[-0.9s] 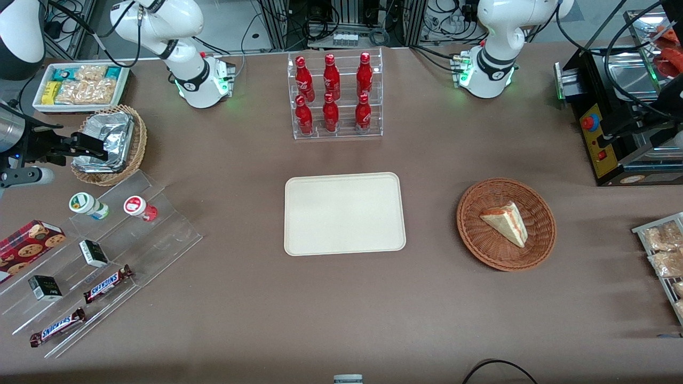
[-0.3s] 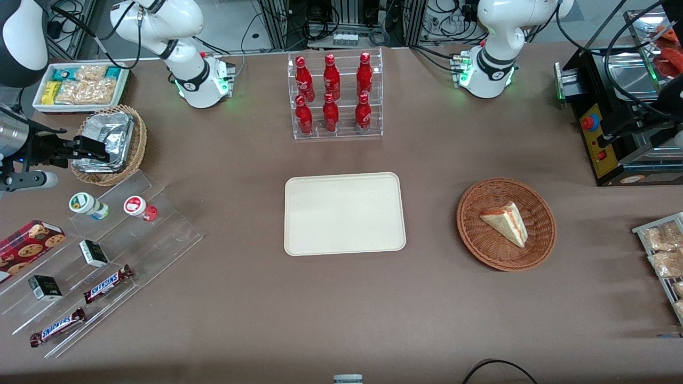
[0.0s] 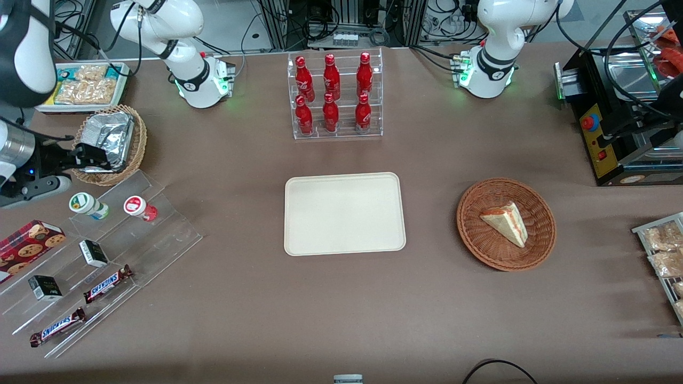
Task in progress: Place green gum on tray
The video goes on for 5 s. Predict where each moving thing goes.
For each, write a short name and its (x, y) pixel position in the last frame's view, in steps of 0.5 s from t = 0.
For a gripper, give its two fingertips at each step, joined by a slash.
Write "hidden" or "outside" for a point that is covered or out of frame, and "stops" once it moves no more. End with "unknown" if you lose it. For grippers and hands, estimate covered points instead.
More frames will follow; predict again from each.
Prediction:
green and white gum can: (89, 205) (89, 205) (89, 205) (89, 205) (89, 205) (89, 206) (128, 206) hidden hidden hidden hidden
gripper: (72, 177)/(109, 166) (60, 201)/(89, 179) (64, 209)/(91, 186) (72, 212)/(99, 189) (83, 210)/(99, 196) (79, 212)/(95, 197) (121, 212)/(139, 198) (196, 202)/(214, 192) (265, 205)/(283, 199) (315, 206)/(333, 203) (327, 211)/(344, 209)

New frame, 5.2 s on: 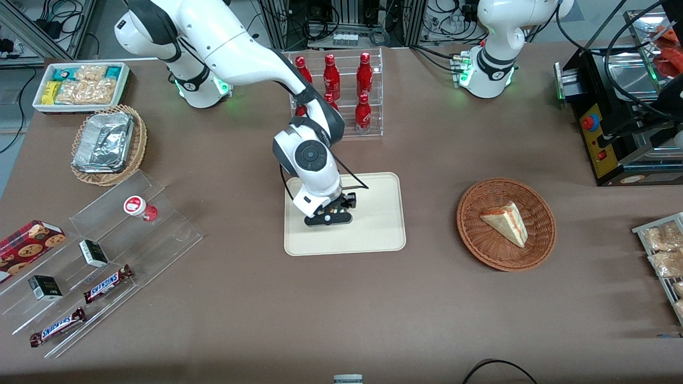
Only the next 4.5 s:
gripper: (329, 212)/(346, 210) (331, 213)/(352, 211) (327, 216)/(354, 212) (327, 216)/(355, 212) (316, 205)/(346, 200) (273, 199)/(305, 189) (220, 209)/(253, 195) (155, 216)/(190, 206) (110, 208)/(146, 201) (84, 183)/(121, 178)

